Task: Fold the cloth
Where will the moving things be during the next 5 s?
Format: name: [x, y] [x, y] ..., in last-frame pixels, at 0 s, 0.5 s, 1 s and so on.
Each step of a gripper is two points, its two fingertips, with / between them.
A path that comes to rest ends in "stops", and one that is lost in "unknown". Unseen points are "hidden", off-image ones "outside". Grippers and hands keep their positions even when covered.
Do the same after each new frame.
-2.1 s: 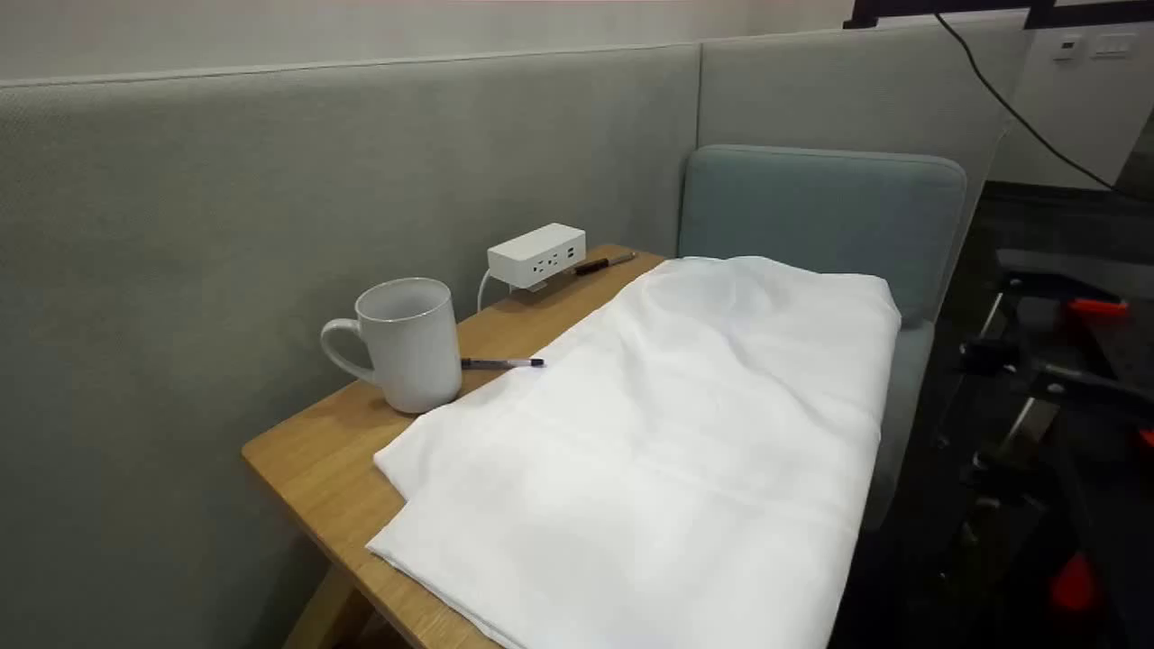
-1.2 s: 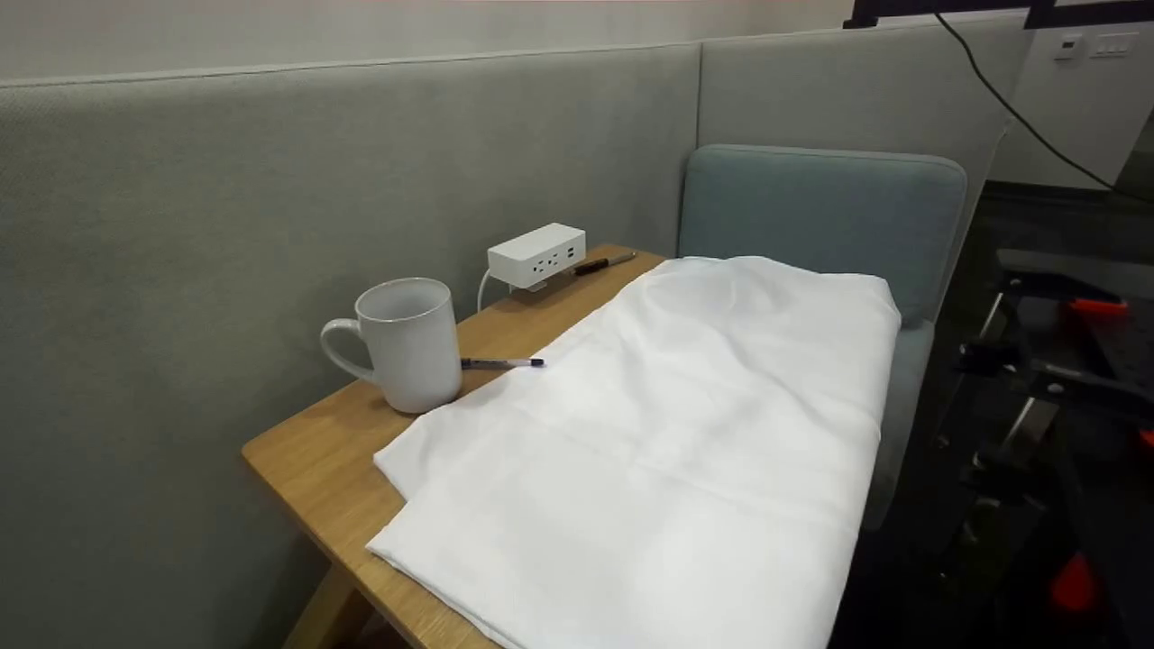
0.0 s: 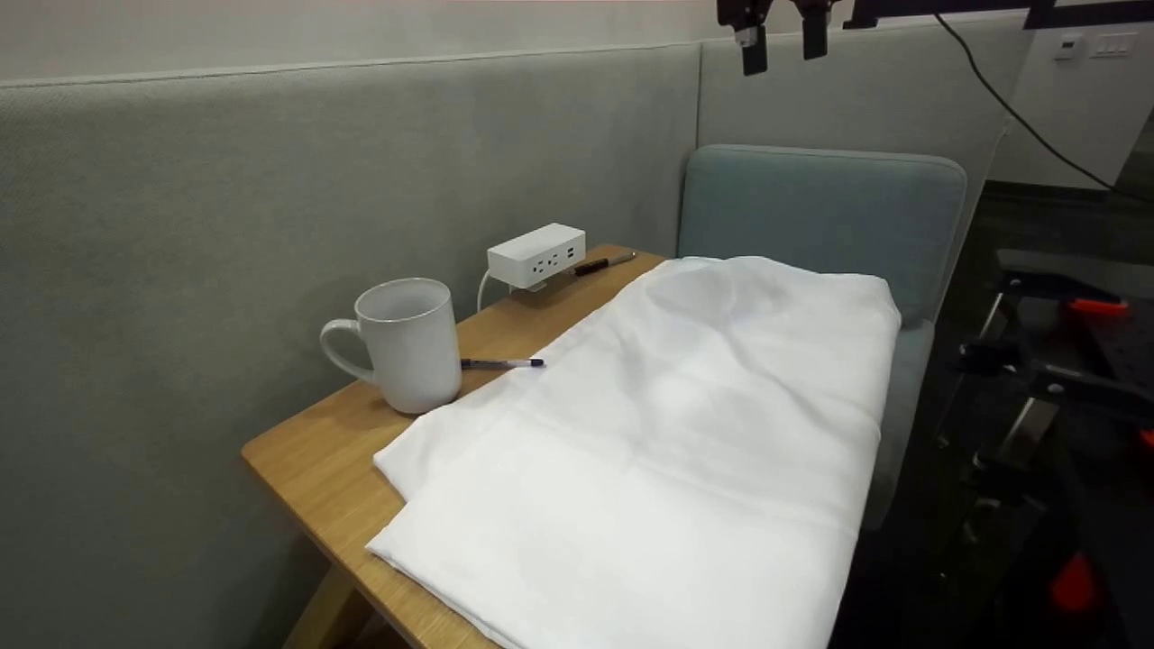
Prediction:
gripper: [808, 58]/[755, 72] [805, 98]/[755, 96] [791, 167]/[756, 157] [767, 204]/[732, 197] [746, 228]/[712, 223] [753, 265]/[723, 259] [766, 265]/[737, 258] [770, 273]/[740, 267] [771, 287]/[742, 280] [752, 286]/[739, 282] [744, 275]/[742, 274]

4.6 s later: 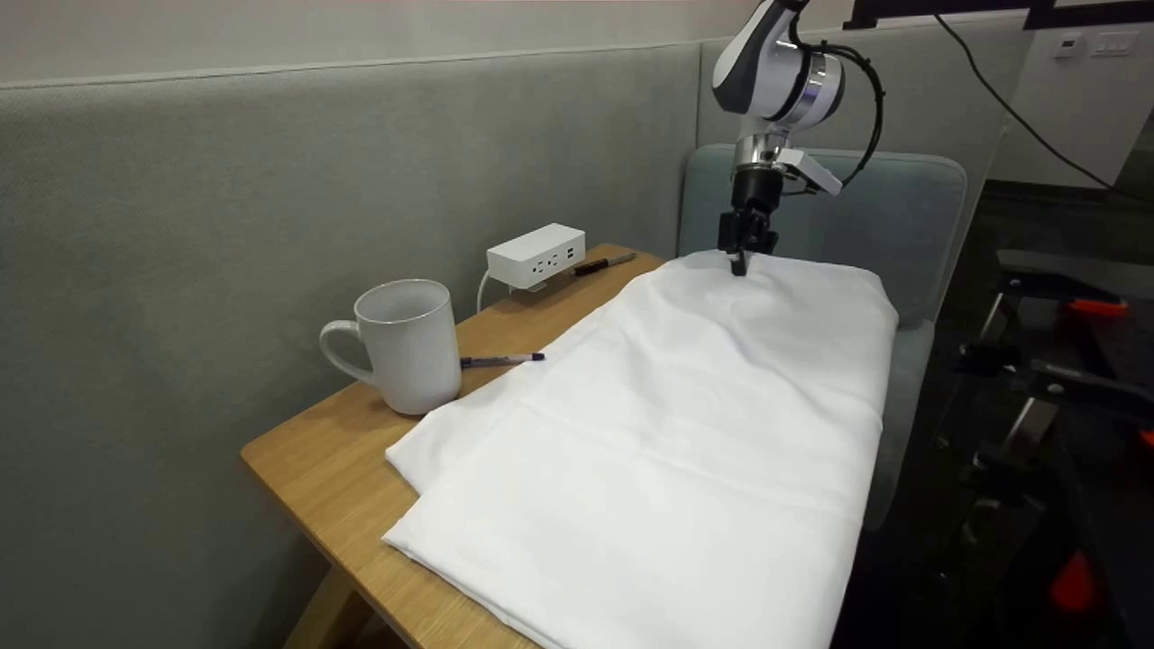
white cloth: [676, 458] [676, 460] [676, 462] [679, 453] [680, 447] [679, 437] [676, 412] [671, 404] [673, 414] [673, 416] [669, 432]
gripper: [749, 285]/[739, 281] [744, 273]/[741, 272] [734, 258]/[731, 257] [738, 237]/[735, 238] [745, 212]/[742, 213] [749, 207]/[746, 208] [738, 123]/[735, 125] [723, 127]/[720, 130] [756, 178]/[754, 181] [758, 183]/[755, 187] [713, 205]/[711, 210]

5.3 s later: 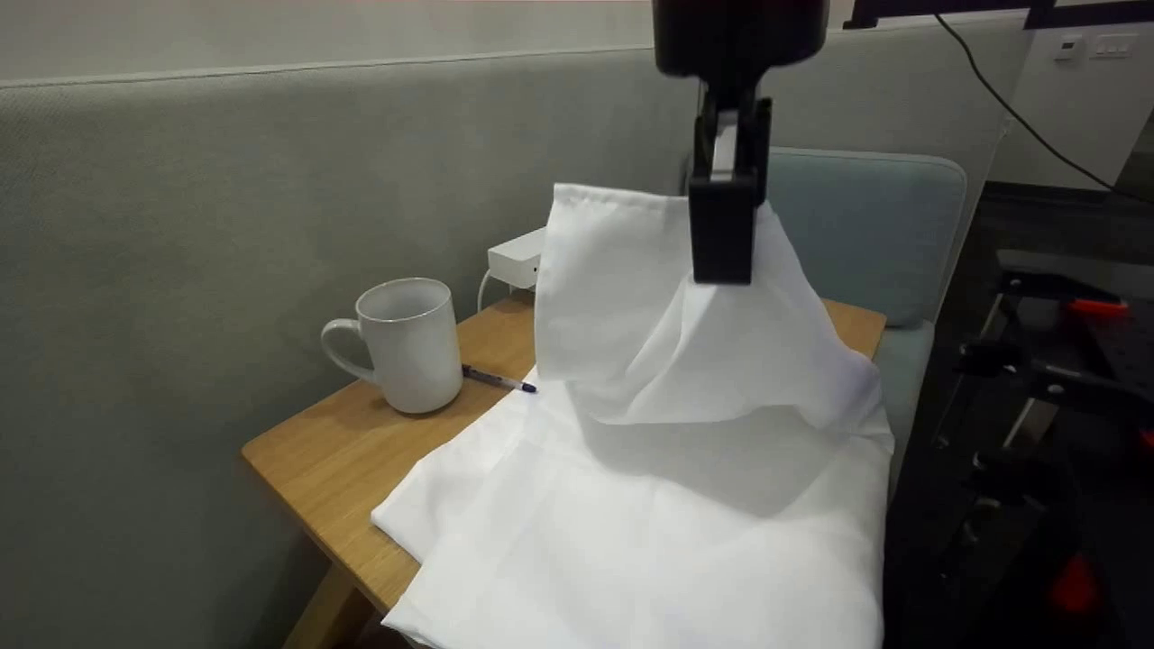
white cloth: [667, 460] [661, 490] [660, 496] [660, 496] [660, 496] [660, 496] [660, 496] [660, 496] [659, 495] [655, 493] [648, 490]
gripper: [725, 287]/[725, 293] [726, 359]/[723, 387] [723, 233]/[709, 290] [771, 135]/[726, 186] [782, 163]/[720, 198] [787, 176]/[725, 211] [763, 241]/[700, 262] [743, 326]/[682, 344] [700, 348]/[669, 356] [677, 348]/[675, 348] [671, 319]/[669, 320]

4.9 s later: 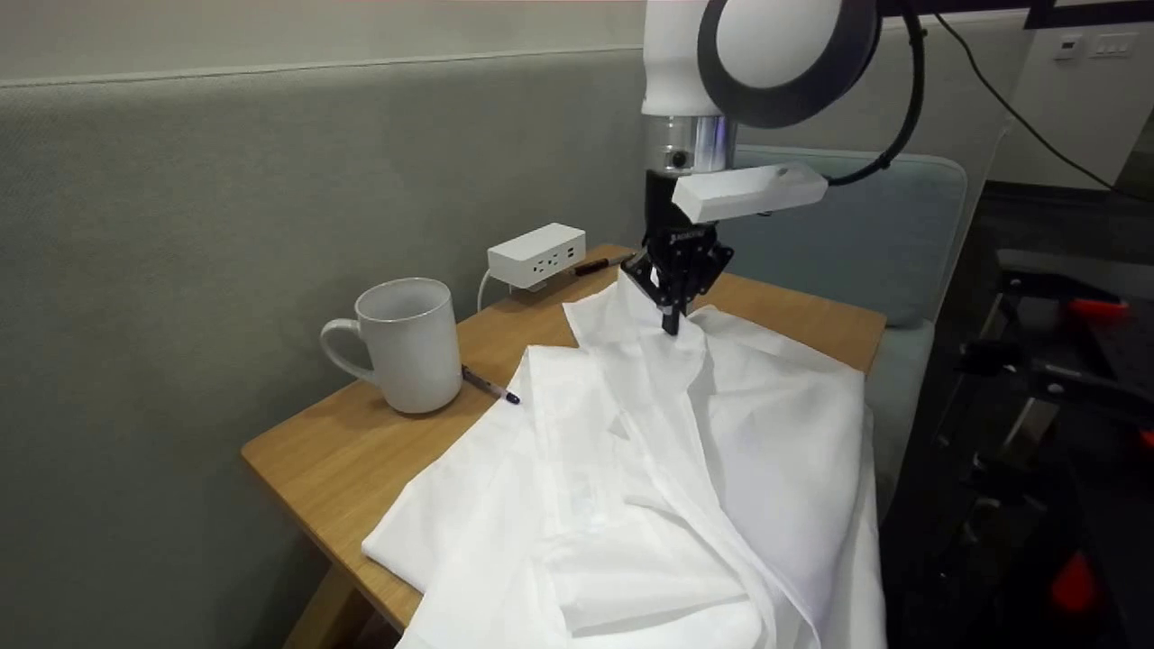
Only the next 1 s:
pen with blue cap: [485, 384] [468, 374] [462, 391]
gripper: [673, 328]/[671, 329] [663, 299]/[661, 299] [685, 310]/[679, 310]

